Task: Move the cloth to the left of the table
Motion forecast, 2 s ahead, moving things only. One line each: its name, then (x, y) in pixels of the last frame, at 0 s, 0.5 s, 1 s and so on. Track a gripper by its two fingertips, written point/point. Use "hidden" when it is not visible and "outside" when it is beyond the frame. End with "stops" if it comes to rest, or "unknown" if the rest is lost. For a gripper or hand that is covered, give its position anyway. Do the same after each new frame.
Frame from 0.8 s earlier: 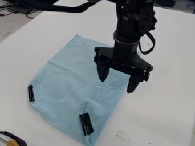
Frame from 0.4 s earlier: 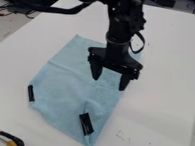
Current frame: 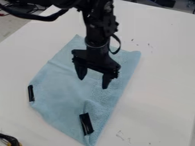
light blue cloth: (83, 85) (81, 85) (72, 86) (60, 91) (52, 95)
black robot gripper: (81, 80)/(104, 89) (71, 79)/(90, 87) (60, 79)/(77, 86) (49, 81)/(66, 89) (43, 73)/(61, 82)

